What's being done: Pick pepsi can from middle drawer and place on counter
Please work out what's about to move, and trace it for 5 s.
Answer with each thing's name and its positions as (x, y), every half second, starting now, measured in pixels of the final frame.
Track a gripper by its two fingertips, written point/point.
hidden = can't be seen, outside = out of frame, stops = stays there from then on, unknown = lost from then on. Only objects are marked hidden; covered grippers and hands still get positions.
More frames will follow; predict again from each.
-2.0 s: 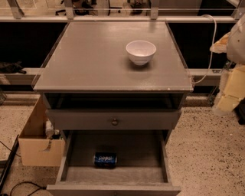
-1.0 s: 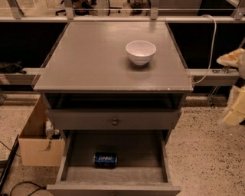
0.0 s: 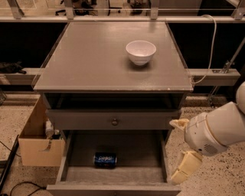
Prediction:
robot gripper: (170, 122)/(171, 182) (167, 126)/(166, 185) (154, 144)/(147, 192) (141, 158)/(129, 194) (146, 146)/(129, 183) (152, 134)/(133, 171) (149, 134)/(131, 173) (141, 131)/(123, 170) (137, 134)/(123, 174) (136, 136)/(122, 174) (132, 142)/(116, 178)

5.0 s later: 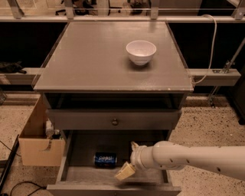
robot gripper: (132, 142)/(116, 178) (126, 144)/(109, 175) (124, 143)/(107, 173) (120, 140)/(104, 170) (120, 142)/(105, 172) (119, 145)/(106, 172) (114, 151)/(107, 166) stops

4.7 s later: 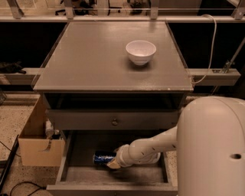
blue pepsi can: (105, 158) (106, 159) (115, 146) (128, 127) (132, 121) (131, 120) (128, 115) (127, 111) (120, 97) (113, 82) (101, 73)
robot gripper: (114, 151)/(107, 165) (116, 151)/(109, 166) (125, 138)/(119, 154) (137, 118)/(132, 135) (141, 112)/(136, 130) (140, 110)/(135, 129) (139, 103)/(133, 126) (137, 98)/(132, 121) (131, 83)/(127, 106) (124, 68)/(120, 90) (111, 59)/(108, 79)

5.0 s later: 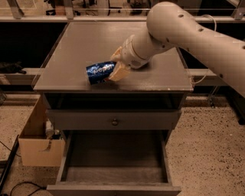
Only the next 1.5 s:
blue pepsi can: (101, 73) (96, 72) stops
robot gripper: (111, 59)/(108, 79) (105, 59)/(102, 78) (103, 59)/(101, 79) (103, 59)/(102, 81)

